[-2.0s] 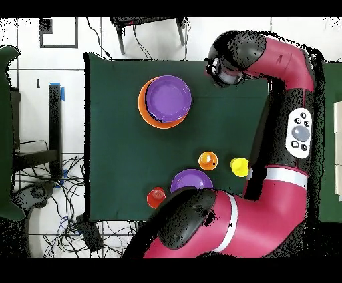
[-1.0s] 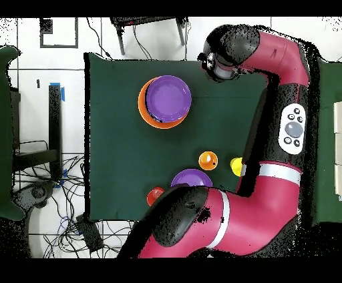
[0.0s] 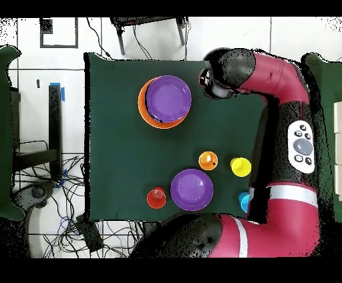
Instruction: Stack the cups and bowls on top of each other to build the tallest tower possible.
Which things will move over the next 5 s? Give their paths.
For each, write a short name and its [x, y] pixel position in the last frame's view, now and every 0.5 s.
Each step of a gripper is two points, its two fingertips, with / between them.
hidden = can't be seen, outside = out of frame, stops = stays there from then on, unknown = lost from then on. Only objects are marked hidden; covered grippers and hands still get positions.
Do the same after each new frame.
gripper: [210, 85]/[221, 89] [212, 102]/[222, 106] [206, 120]/[217, 123] [201, 132]/[212, 134] [200, 132]/[211, 134] [199, 128]/[210, 130] [195, 125]/[206, 127] [191, 130]/[202, 132] [189, 136]/[199, 138] [194, 141]/[204, 143] [198, 142]/[208, 145]

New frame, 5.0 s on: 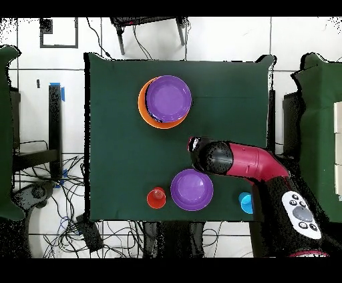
gripper: [198, 142]/[208, 144] [195, 145]/[206, 147] [191, 149]/[201, 151] [189, 151]/[199, 153] [190, 150]/[200, 152] [195, 148]/[204, 150] [196, 147]/[205, 150] [195, 147]/[205, 150] [195, 148]/[205, 151] [198, 150]/[207, 153] [197, 161]/[207, 163]

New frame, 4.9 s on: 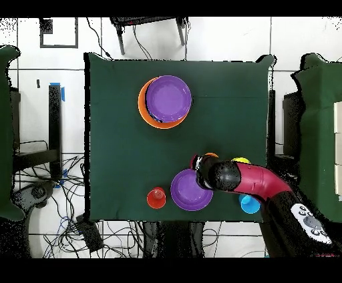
gripper: [197, 159]/[207, 162] [198, 161]/[209, 164] [197, 162]/[208, 164] [193, 165]/[203, 167] [186, 168]/[195, 170] [188, 171]/[197, 173] [194, 167]/[203, 169] [199, 160]/[209, 162] [204, 157]/[214, 160] [204, 154]/[214, 157] [201, 148]/[211, 150]

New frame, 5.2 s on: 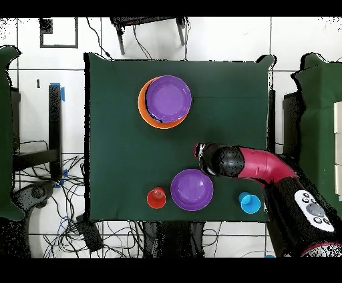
gripper: [200, 147]/[210, 150] [199, 146]/[209, 149] [195, 147]/[204, 149] [190, 150]/[199, 152] [192, 150]/[201, 152] [203, 144]/[213, 147] [202, 142]/[212, 144] [196, 142]/[207, 143] [195, 147]/[206, 149] [195, 157]/[206, 159] [197, 163]/[207, 165]

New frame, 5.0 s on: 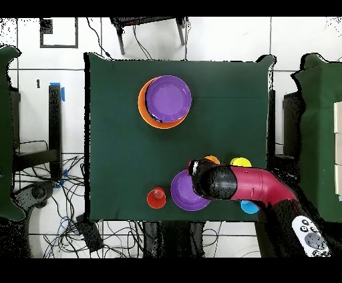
gripper: [197, 163]/[207, 165] [196, 167]/[207, 169] [193, 169]/[203, 171] [196, 167]/[206, 169] [203, 165]/[213, 167] [206, 160]/[216, 163] [202, 160]/[212, 162] [200, 158]/[210, 160] [200, 157]/[210, 159] [199, 157]/[209, 160] [197, 157]/[207, 160]

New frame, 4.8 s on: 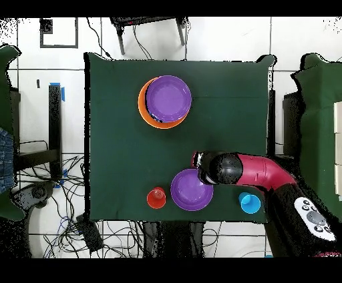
gripper: [199, 157]/[209, 160] [196, 157]/[205, 159] [192, 154]/[201, 156] [191, 151]/[200, 153] [206, 147]/[207, 148] [206, 144]/[206, 144] [210, 140]/[210, 140] [204, 135]/[204, 135] [191, 110]/[191, 110] [166, 90]/[166, 90] [151, 83]/[151, 83]

